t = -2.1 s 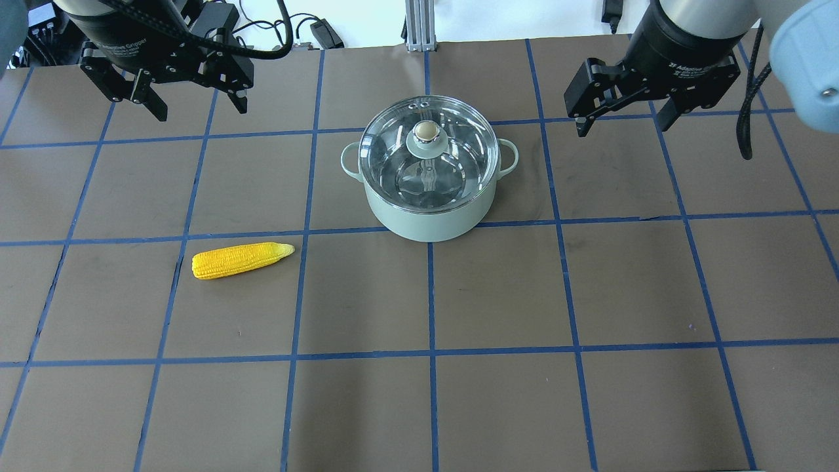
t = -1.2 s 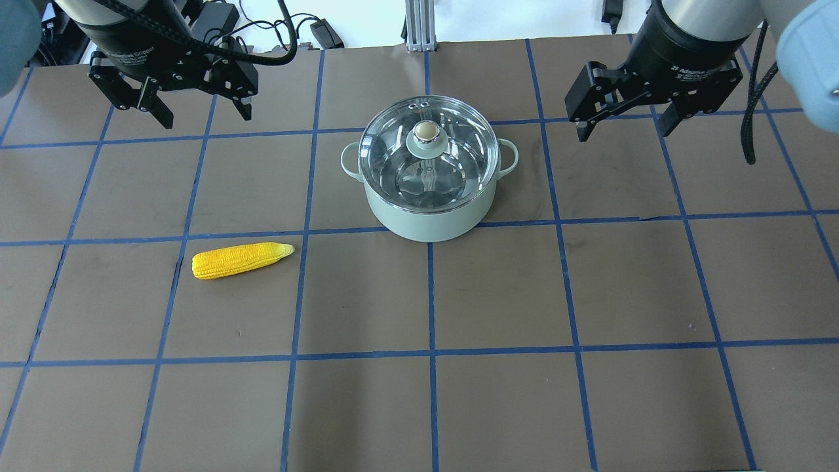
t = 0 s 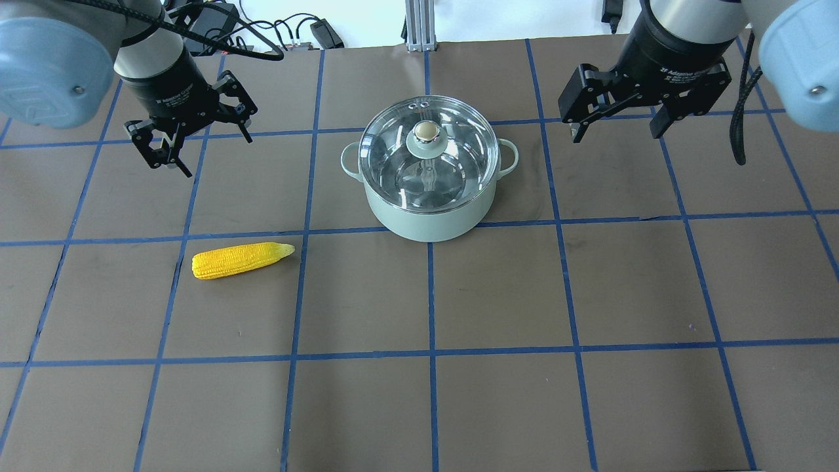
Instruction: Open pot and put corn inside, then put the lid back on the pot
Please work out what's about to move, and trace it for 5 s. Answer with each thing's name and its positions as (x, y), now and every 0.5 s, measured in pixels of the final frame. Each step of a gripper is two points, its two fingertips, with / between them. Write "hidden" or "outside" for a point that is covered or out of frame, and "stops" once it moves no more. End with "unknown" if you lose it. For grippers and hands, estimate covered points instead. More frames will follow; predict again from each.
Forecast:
yellow corn cob: (240, 260) (240, 260) (240, 260) (240, 260) (240, 260) (240, 260) (240, 260) (240, 260) (239, 258) (235, 249) (228, 230)
glass pot lid: (429, 152) (429, 152) (429, 152) (429, 152) (429, 152) (429, 152) (426, 153) (426, 147) (454, 140) (508, 149) (542, 159)
robot's left gripper: (191, 172)/(246, 141) (194, 188)/(233, 150) (210, 211)/(241, 171) (222, 227)/(239, 184) (238, 249)/(242, 207) (244, 261)/(245, 220) (237, 266)/(237, 227) (236, 272)/(238, 232) (241, 274)/(243, 246) (238, 265)/(239, 246) (223, 246)/(228, 227)
robot's right gripper: (575, 135)/(647, 132) (555, 120)/(626, 119) (425, 110)/(484, 117) (405, 126)/(457, 131) (405, 131)/(456, 137) (409, 136)/(452, 142) (410, 141)/(436, 146) (408, 133)/(436, 138) (427, 114)/(460, 117) (492, 128)/(530, 128) (524, 137)/(564, 135)

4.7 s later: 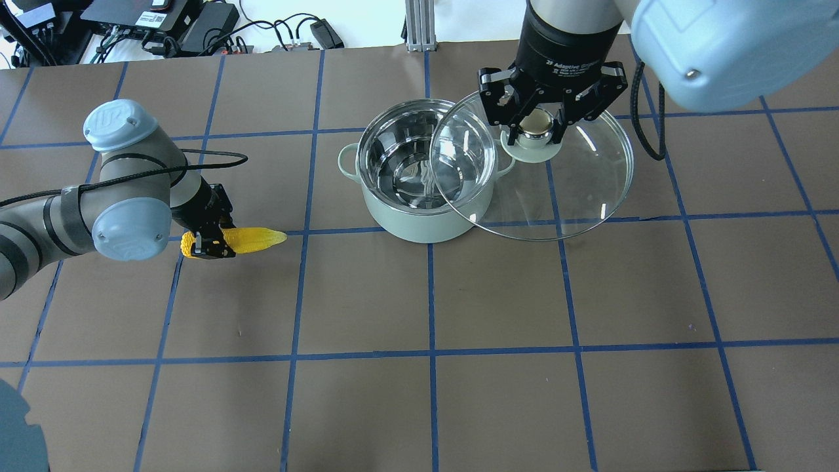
yellow corn cob: (231, 241) (225, 221) (236, 199) (257, 177) (275, 161) (307, 149) (349, 134) (383, 143) (406, 160) (413, 156) (419, 152)
glass pot lid: (532, 160) (551, 158) (561, 158) (562, 159) (562, 159) (572, 155) (579, 152) stops
robot's left gripper: (232, 254)/(235, 235) (212, 233)/(219, 218) (224, 204)/(237, 191) (251, 179)/(268, 169) (267, 157)/(285, 150) (299, 141)/(319, 137) (342, 128)/(362, 126) (383, 136)/(402, 136) (400, 150)/(419, 151) (409, 136)/(427, 136) (414, 142)/(432, 142)
robot's right gripper: (510, 137)/(549, 136) (532, 136)/(572, 134) (541, 137)/(580, 134) (542, 137)/(581, 134) (542, 136)/(581, 133) (547, 134)/(586, 131) (558, 130)/(597, 128) stops

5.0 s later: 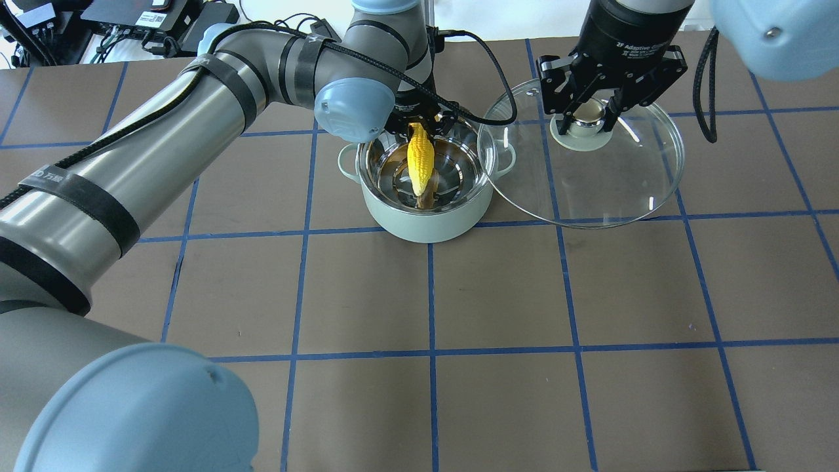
glass pot lid: (582, 148) (584, 150) (585, 151) (585, 151) (584, 150) (582, 148) (559, 140) (481, 138) (423, 152) stops
robot's left gripper: (414, 142)/(432, 142) (413, 141)/(431, 141) (413, 142)/(431, 142) (406, 143)/(439, 141) (397, 137)/(446, 134) (383, 122)/(435, 117) (306, 103)/(362, 91) (183, 111)/(250, 92) (132, 108)/(208, 89) (172, 116)/(247, 106) (194, 143)/(265, 136)
robot's right gripper: (561, 128)/(600, 126) (564, 130)/(603, 127) (564, 130)/(603, 127) (564, 130)/(604, 127) (564, 130)/(603, 127) (563, 128)/(602, 126) (549, 119)/(587, 118) (460, 118)/(493, 121) (407, 136)/(435, 141) stops

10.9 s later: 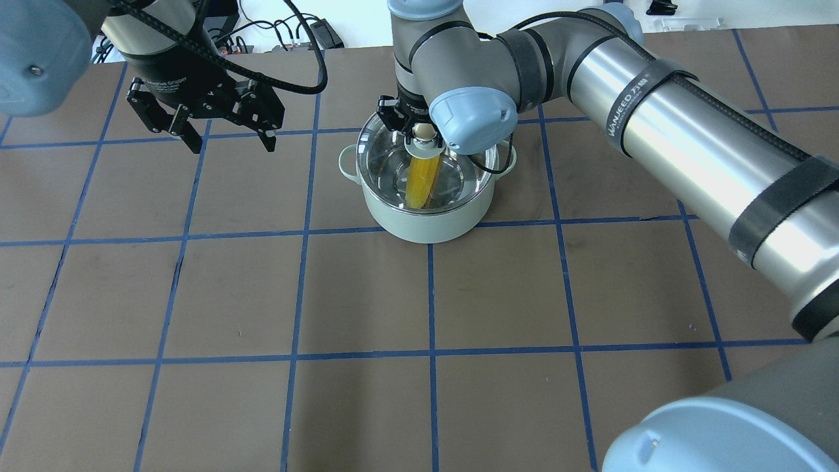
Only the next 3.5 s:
robot's right gripper: (410, 141)/(437, 144) (410, 142)/(438, 145) (412, 145)/(439, 148) (408, 142)/(449, 147) (451, 114)/(508, 120) (512, 126)/(580, 127) (544, 132)/(619, 133) (546, 134)/(622, 135)

